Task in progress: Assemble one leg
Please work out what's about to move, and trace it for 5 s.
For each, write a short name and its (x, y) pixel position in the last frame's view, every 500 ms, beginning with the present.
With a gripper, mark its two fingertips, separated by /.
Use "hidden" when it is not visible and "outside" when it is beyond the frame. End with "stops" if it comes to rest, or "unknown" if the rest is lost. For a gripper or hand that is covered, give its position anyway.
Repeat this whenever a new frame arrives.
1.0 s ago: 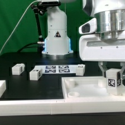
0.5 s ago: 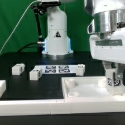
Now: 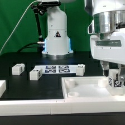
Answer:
white table leg with tags: (116, 82) (116, 82) (116, 82) (116, 82) (115, 82) (115, 82) (115, 82) (115, 82) (116, 82) (116, 82) (112, 82)
white square tabletop: (93, 89) (93, 89) (93, 89) (93, 89) (93, 89) (93, 89) (93, 89) (93, 89) (93, 88) (93, 88) (90, 88)
gripper: (109, 77)/(118, 80) (105, 76)/outside (104, 77)/outside (102, 78)/outside (108, 78)/(120, 78) (110, 77)/(120, 79) (113, 77)/(118, 79) (113, 76)/(120, 79) (107, 76)/outside (105, 77)/outside (103, 78)/outside

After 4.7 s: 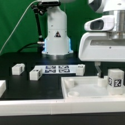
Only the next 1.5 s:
white table leg with tags: (116, 82) (109, 82) (103, 82) (97, 82)
white square tabletop: (93, 88) (89, 88) (84, 88) (81, 87)
gripper: (104, 78)/outside (110, 78)/(121, 79) (103, 78)/(114, 79) (91, 77)/(101, 80)

